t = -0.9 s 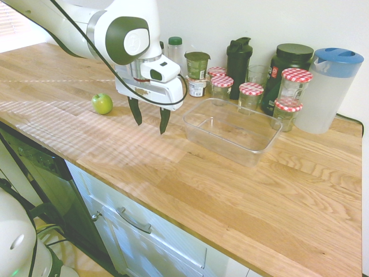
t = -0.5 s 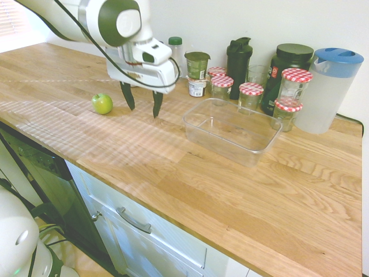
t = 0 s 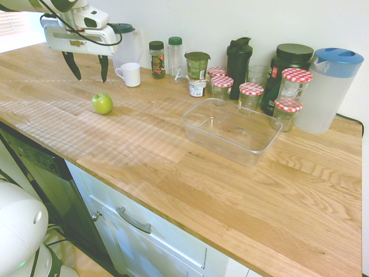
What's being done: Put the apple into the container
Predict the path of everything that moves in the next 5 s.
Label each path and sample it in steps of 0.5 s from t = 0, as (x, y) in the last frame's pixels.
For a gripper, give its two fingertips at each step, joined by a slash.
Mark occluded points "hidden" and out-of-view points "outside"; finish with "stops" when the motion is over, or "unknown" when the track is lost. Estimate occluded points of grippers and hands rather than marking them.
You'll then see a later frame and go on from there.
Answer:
green apple: (102, 104) (102, 104) (105, 103) (96, 104) (95, 106) (96, 107) (103, 100) (151, 61) (209, 85) (214, 101) (219, 117)
gripper: (105, 80)/(82, 77) (105, 92)/(82, 94) (112, 95)/(90, 98) (110, 100)/(88, 103) (110, 105)/(89, 107) (107, 105)/(87, 107) (108, 103)/(90, 105) (168, 59)/(150, 57) (226, 95)/(206, 89) (230, 126)/(212, 118) (232, 133)/(214, 125)

